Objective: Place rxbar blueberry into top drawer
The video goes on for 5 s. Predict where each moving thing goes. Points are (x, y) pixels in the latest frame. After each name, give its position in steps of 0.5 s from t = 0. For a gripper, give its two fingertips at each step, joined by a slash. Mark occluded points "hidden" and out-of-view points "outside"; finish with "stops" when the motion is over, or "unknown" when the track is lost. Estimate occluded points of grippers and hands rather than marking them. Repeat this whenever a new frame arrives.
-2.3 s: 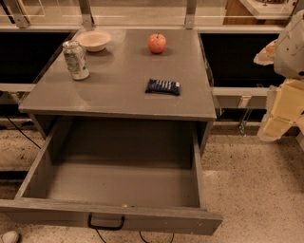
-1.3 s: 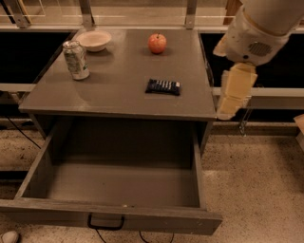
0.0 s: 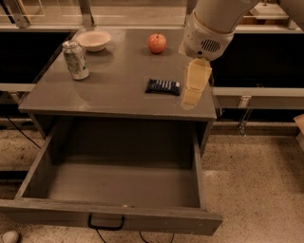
robot gripper: (188, 106)/(181, 51) (160, 95)/(158, 48) (151, 90)/(150, 47) (154, 93)/(153, 51) (162, 97)/(162, 57) (164, 98)/(163, 59) (168, 101)/(167, 64) (171, 104)/(171, 68) stops

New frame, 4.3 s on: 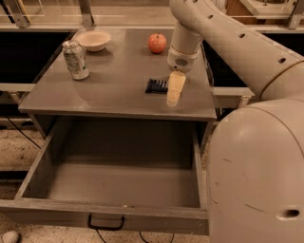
dark blue rxbar: (163, 87) (163, 87) (163, 87) (163, 87) (163, 87) (162, 88) (162, 89) (163, 87) (167, 81) (180, 79) (187, 87)
robot gripper: (171, 104)/(171, 68) (170, 104)/(170, 68) (169, 104)/(170, 69) (170, 103)/(171, 70) (171, 102)/(172, 72) (171, 97)/(172, 80) (172, 96)/(172, 83) (173, 94)/(174, 81) (178, 87)/(178, 74) (191, 90)/(192, 73) (199, 102)/(201, 81)

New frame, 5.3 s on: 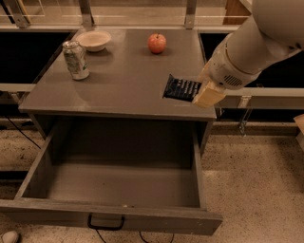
dark blue rxbar: (187, 91) (185, 113) (184, 135) (178, 140) (161, 155) (158, 157) (149, 164) (149, 165) (150, 165) (151, 169) (151, 173)
robot gripper: (199, 105)/(201, 84) (197, 127)/(199, 106) (195, 149)/(197, 128) (190, 154)/(191, 133) (174, 168)/(175, 149) (171, 171)/(172, 151) (161, 177)/(162, 158) (160, 177)/(161, 159) (160, 177)/(161, 159) (160, 181)/(161, 164) (160, 184)/(161, 168)

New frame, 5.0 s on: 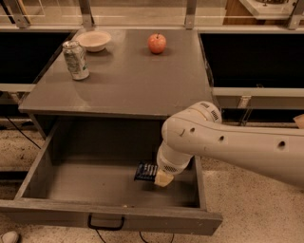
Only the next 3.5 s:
dark blue rxbar: (151, 173) (148, 178) (146, 183) (143, 186) (142, 188) stops
robot gripper: (160, 184)/(161, 168) (157, 189)/(158, 173) (155, 193)/(156, 178) (152, 196)/(154, 181) (151, 198)/(152, 183) (151, 198)/(152, 183) (151, 198)/(152, 183) (150, 201)/(153, 178)

